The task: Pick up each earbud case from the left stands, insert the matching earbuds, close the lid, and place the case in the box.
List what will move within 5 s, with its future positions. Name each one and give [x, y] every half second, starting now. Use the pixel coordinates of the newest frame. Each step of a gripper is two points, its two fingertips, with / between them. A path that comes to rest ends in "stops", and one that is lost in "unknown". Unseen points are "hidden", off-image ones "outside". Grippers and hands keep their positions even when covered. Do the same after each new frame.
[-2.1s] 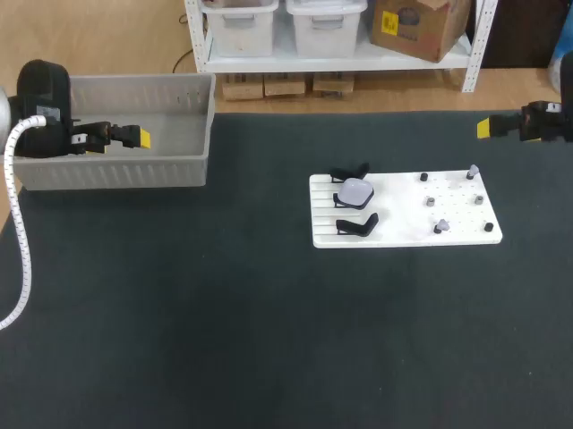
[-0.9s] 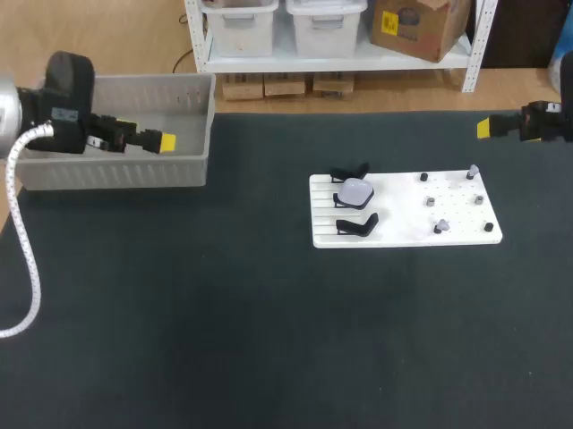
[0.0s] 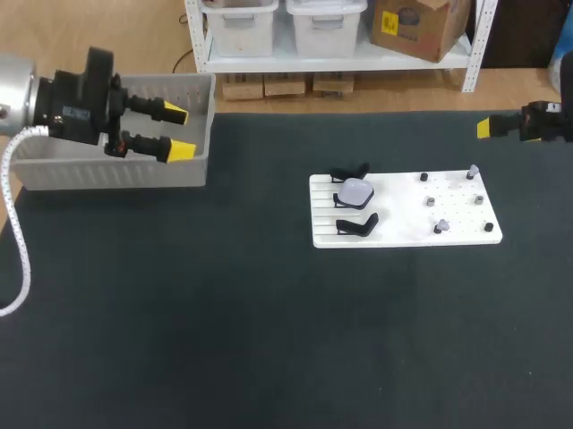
robot's left gripper: [185, 119]/[192, 150] [196, 122]/[196, 157] [250, 131]/[246, 167] [293, 148]/[287, 182] [320, 169]/[319, 198] [310, 175]/[311, 207] [320, 182]/[319, 206] [330, 183]/[328, 206] [339, 184]/[337, 203] [346, 186]/[344, 202] [350, 188]/[348, 204]

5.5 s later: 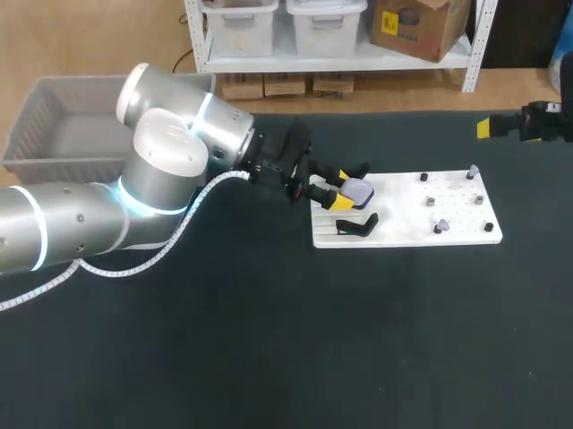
lavender earbud case: [356, 191] [352, 178] [348, 165] [350, 160] [352, 166] stops
robot's left gripper: [353, 189]/[351, 205] [355, 191]/[354, 202] [353, 169]/[351, 179] [354, 160]/[352, 171] [353, 167]/[352, 177] stops
robot's right gripper: [481, 133]/[521, 136] [481, 133]/[521, 136] [481, 133]/[521, 136] [481, 133]/[521, 136] [481, 133]/[521, 136] [478, 135]/[518, 136] [439, 176]/[476, 162] [381, 193]/[419, 177] [358, 185]/[395, 173] [350, 181]/[386, 171] [350, 176]/[384, 170]

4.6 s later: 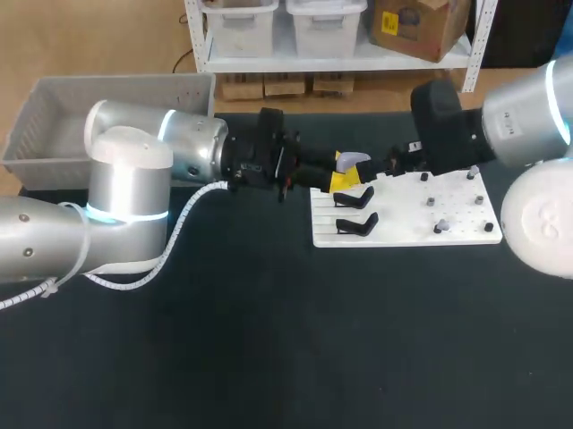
robot's right gripper: [350, 179]/[385, 171] [352, 174]/[386, 168] [359, 152]/[394, 146] [398, 123]/[435, 102] [444, 143]/[486, 116] [457, 162]/[503, 137] [454, 160]/[500, 136] [458, 172]/[502, 147] [454, 178]/[495, 156] [468, 176]/[486, 165] [468, 178]/[485, 168]

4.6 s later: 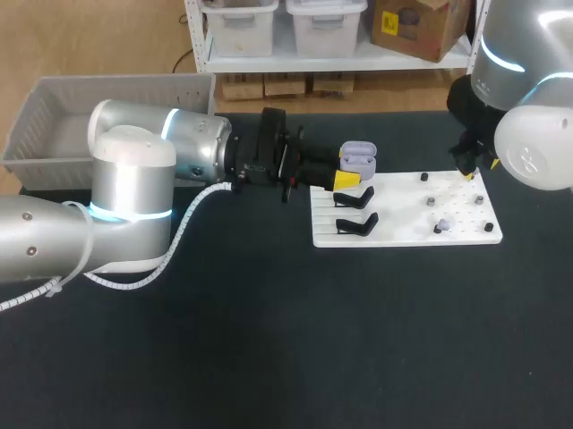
lavender earbud case: [358, 162] [358, 162] [358, 162] [358, 162] [358, 162] [358, 162] [360, 163] [367, 166] [369, 168] stops
lavender earbud: [473, 171] [473, 171] hidden hidden hidden hidden [486, 153] [471, 145] [461, 140] [452, 139] [432, 145]
robot's left gripper: [361, 165]/[359, 177] [361, 165]/[359, 177] [361, 165]/[359, 177] [361, 165]/[359, 177] [361, 165]/[359, 177] [361, 165]/[359, 177] [361, 165]/[359, 177] [368, 170]/[366, 182] [372, 173]/[371, 185] stops
robot's right gripper: [468, 177]/[486, 167] [467, 178]/[484, 169] [469, 178]/[483, 170] [473, 175]/[481, 171] [476, 165]/[485, 161] [486, 161]/[495, 157] [480, 156]/[490, 153] [468, 146]/[481, 145] [451, 143]/[464, 144] [450, 142]/[463, 142] [427, 148]/[439, 150]

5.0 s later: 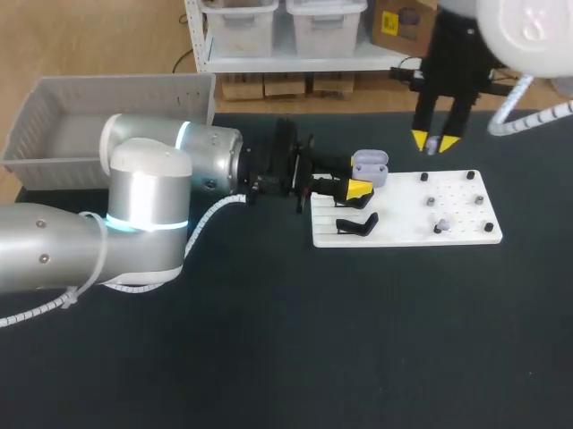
lavender earbud: [432, 145] [402, 140] [377, 146] [375, 151] [374, 156] [372, 161] [375, 161] [377, 164] stops
robot's right gripper: [427, 148]/[439, 150] [396, 143]/[409, 146] [373, 147]/[385, 151] [370, 153]/[381, 156] [370, 163]/[381, 166] [371, 164]/[381, 168] [373, 164]/[383, 168] [373, 167]/[384, 171] [351, 152]/[393, 169] [390, 188]/[441, 202] [430, 209]/[474, 220]

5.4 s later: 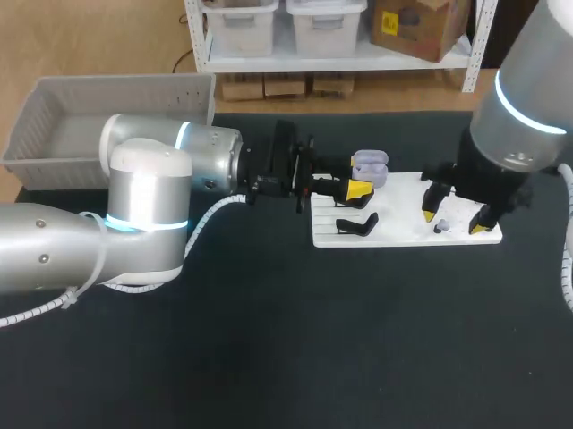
lavender earbud: [442, 225] [442, 225] [442, 225] [442, 225] [442, 221] [441, 215] [441, 208] [428, 166] [394, 147] [377, 152] [367, 158]
robot's right gripper: [432, 220]/[470, 230] [430, 227]/[457, 234] [435, 228]/[460, 235] [436, 227]/[458, 234] [438, 227]/[455, 232] [438, 228]/[448, 231] [435, 212]/[445, 215] [423, 172]/[435, 175] [389, 148]/[401, 149] [370, 156]/[382, 155] [361, 164]/[372, 163]

